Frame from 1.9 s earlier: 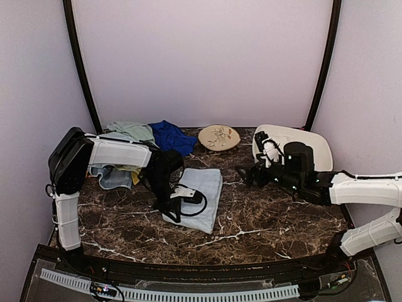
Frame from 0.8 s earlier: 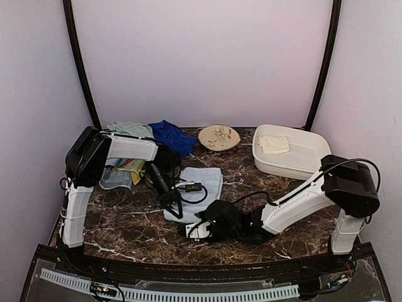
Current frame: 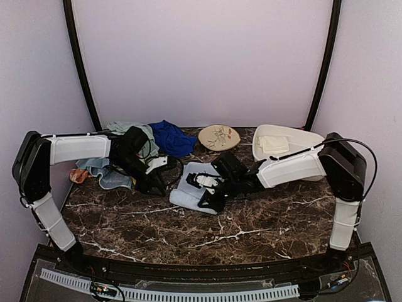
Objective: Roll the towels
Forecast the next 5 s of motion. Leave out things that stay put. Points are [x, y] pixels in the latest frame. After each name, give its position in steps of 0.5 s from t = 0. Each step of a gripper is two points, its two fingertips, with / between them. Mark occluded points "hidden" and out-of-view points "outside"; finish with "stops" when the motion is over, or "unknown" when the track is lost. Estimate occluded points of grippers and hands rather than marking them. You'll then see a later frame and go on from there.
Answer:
light blue folded towel: [199, 187] [201, 187] [202, 187] [203, 187] [200, 191] [197, 197] [197, 197] [197, 196] [192, 191] [187, 185] [186, 184]
robot's left gripper: [166, 188]/[165, 196] [182, 199]/[177, 214] [185, 194]/[181, 207] [187, 197]/[187, 198] [181, 210]/[181, 211] [180, 212]/[180, 212] [181, 212]/[181, 212] [181, 211]/[181, 212] [176, 204]/[175, 208] [159, 192]/[158, 200] [173, 194]/[171, 208]
robot's right gripper: [199, 206]/[200, 205] [199, 204]/[200, 204] [199, 204]/[200, 204] [202, 199]/[206, 199] [219, 177]/[235, 165] [224, 178]/[239, 159] [207, 225]/[208, 203] [198, 227]/[195, 213] [194, 213]/[195, 204] [192, 204]/[193, 201] [188, 204]/[190, 203]

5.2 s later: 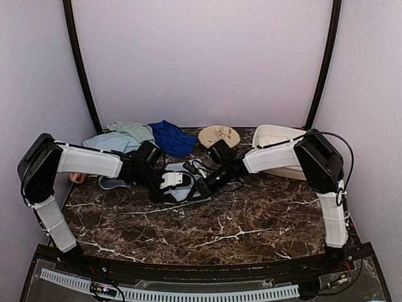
light blue folded towel: [186, 183] [187, 183] [183, 189] [180, 194] [179, 193] [176, 193] [178, 207] [179, 209] [181, 207] [185, 204] [187, 202]
robot's left gripper: [175, 188]/[175, 201] [179, 195]/[178, 197] [168, 207]/[168, 208] [167, 208]/[167, 209] [166, 207]/[166, 210] [157, 191]/[156, 198] [151, 188]/[151, 196] [157, 194]/[155, 204] [172, 205]/[169, 215] [175, 204]/[175, 208] [176, 205]/[176, 207]
robot's right gripper: [188, 200]/[190, 199] [207, 179]/[214, 176] [209, 215]/[212, 196] [192, 224]/[188, 206] [187, 211]/[185, 200] [181, 205]/[181, 200] [184, 221]/[185, 219] [182, 217]/[183, 217] [182, 214]/[185, 214] [195, 202]/[204, 199] [228, 170]/[246, 160]

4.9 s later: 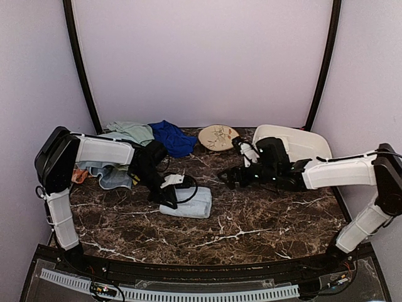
light blue folded towel: [187, 203] [187, 201] [185, 199] [183, 197] [185, 193] [187, 192] [188, 191] [192, 187] [193, 188] [191, 197] [189, 206]
robot's left gripper: [176, 206]/[175, 208] [177, 205]/[176, 206] [176, 204]/[176, 207] [164, 186]/[164, 192] [156, 188]/[156, 196] [176, 187]/[173, 203] [182, 186]/[178, 201] [186, 185]/[185, 190] [187, 187]/[186, 192] [187, 202]/[185, 207] [185, 205]/[183, 210]
robot's right gripper: [219, 175]/[238, 166] [205, 220]/[211, 191] [189, 218]/[186, 200] [185, 205]/[186, 198] [187, 199]/[189, 194] [187, 196]/[189, 194] [188, 194]/[190, 193] [203, 186]/[216, 182] [217, 189]/[231, 167] [196, 215]/[202, 188] [198, 222]/[205, 196]

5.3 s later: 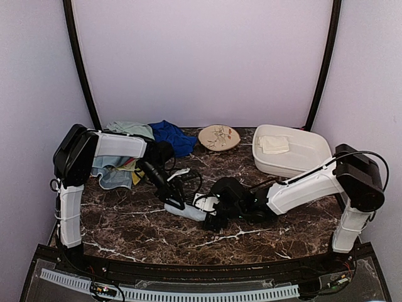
light blue folded towel: [188, 211] [188, 211] [196, 189] [245, 135] [275, 130] [273, 150] [273, 153] stops
robot's left gripper: [185, 205]/[182, 210] [185, 205]/[183, 209] [163, 183]/[163, 187] [148, 152]/[151, 157] [150, 155]/[152, 159] [153, 154]/[156, 157] [154, 149]/[157, 152] [154, 147]/[157, 150] stops
robot's right gripper: [200, 223]/[207, 199] [194, 224]/[199, 202] [201, 206]/[203, 202] [262, 121]/[265, 117] [286, 139]/[289, 135] [280, 156]/[282, 153] [275, 161]/[285, 142] [279, 149]/[290, 128] [287, 121]/[299, 118] [283, 150]/[283, 150] [282, 163]/[282, 163]

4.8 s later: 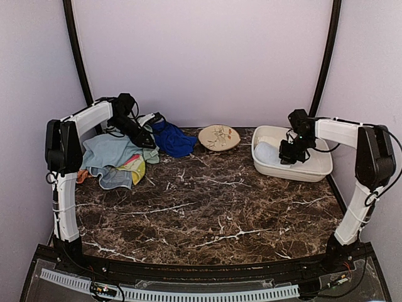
robot's left gripper: [153, 144]/[156, 148] [152, 145]/[155, 148] [151, 145]/[154, 149] [151, 145]/[154, 149] [150, 146]/[153, 149] [149, 146]/[152, 150] [124, 137]/[134, 143] [108, 161]/[126, 168] [98, 165]/[119, 170] [93, 158]/[114, 161] [93, 158]/[114, 161]
robot's right gripper: [282, 162]/[282, 162] [284, 168]/[284, 168] [285, 167]/[285, 167] [282, 164]/[282, 164] [282, 156]/[282, 156] [277, 152]/[283, 153] [279, 138]/[300, 144] [300, 155]/[322, 161] [311, 155]/[333, 162] [304, 160]/[325, 161] [303, 157]/[324, 158]

